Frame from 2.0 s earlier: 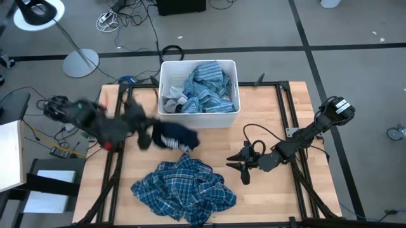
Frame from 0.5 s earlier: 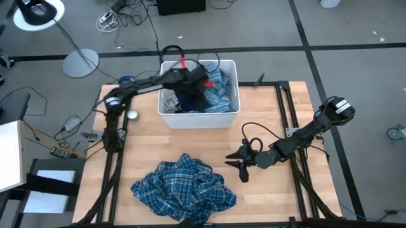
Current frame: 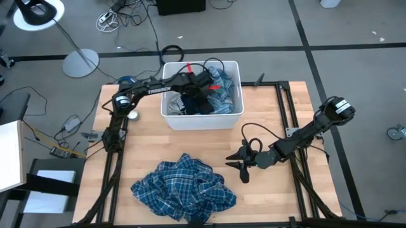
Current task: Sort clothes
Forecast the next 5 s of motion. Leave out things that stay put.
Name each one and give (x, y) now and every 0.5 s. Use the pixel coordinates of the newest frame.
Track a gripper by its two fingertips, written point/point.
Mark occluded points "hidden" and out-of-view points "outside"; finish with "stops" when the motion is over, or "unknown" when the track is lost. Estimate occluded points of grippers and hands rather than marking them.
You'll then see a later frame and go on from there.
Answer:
blue plaid shirt: (184, 189) (184, 189) (184, 189) (182, 190) (180, 191) (177, 187) (184, 169) (197, 140) (187, 100) (195, 82) (196, 96)
robot's left gripper: (205, 105)/(206, 105) (202, 90)/(204, 94) (176, 98)/(177, 104) (166, 129)/(167, 134) (167, 133)/(167, 138) (167, 135)/(167, 140) (166, 137)/(166, 142) (161, 131)/(162, 136) (161, 132)/(162, 137) (162, 135)/(161, 140) (159, 136)/(159, 141)
robot's right gripper: (226, 164)/(226, 159) (226, 164)/(226, 159) (226, 164)/(226, 160) (223, 166)/(223, 160) (203, 180)/(203, 167) (182, 185)/(181, 179) (192, 158)/(192, 158) (197, 109)/(197, 109) (185, 46)/(185, 46) (199, 21)/(199, 21) (194, 55)/(194, 55)

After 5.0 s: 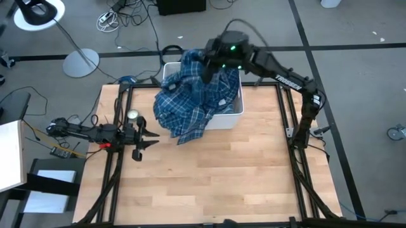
blue plaid shirt: (196, 96) (195, 98) (194, 100) (193, 101) (193, 101) (193, 101) (194, 101) (194, 100) (195, 100) (200, 98) (204, 96)
robot's right gripper: (194, 55)/(194, 55) (197, 93)/(197, 92) (200, 97)/(201, 94) (210, 81)/(214, 75) (219, 82)/(222, 76) (219, 85)/(222, 79) (217, 94)/(219, 88) (206, 127)/(207, 119) (171, 103)/(172, 97) (178, 97)/(181, 94) (182, 94)/(184, 91)

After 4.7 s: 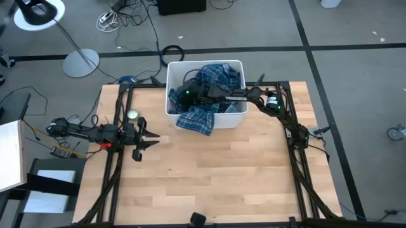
robot's right gripper: (182, 102)/(185, 98) (183, 86)/(185, 82) (213, 100)/(215, 95) (227, 129)/(229, 124) (217, 144)/(220, 140) (212, 132)/(215, 129) (198, 112)/(198, 112) (200, 82)/(200, 82) (196, 98)/(197, 96) (198, 88)/(201, 84) (213, 90)/(216, 86)

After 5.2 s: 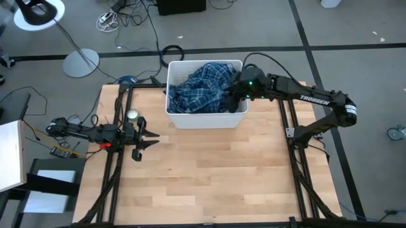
robot's right gripper: (221, 94)/(224, 90) (234, 93)/(239, 90) (219, 93)/(222, 88) (209, 104)/(212, 101) (204, 102)/(207, 99) (213, 95)/(215, 91) (232, 128)/(233, 122) (242, 130)/(242, 124) (248, 131)/(248, 126) (249, 134)/(249, 129) (249, 135)/(249, 130)

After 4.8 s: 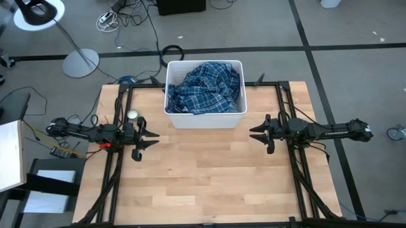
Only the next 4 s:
robot's right gripper: (249, 135)/(249, 130) (249, 126)/(251, 121) (250, 121)/(252, 116) stops

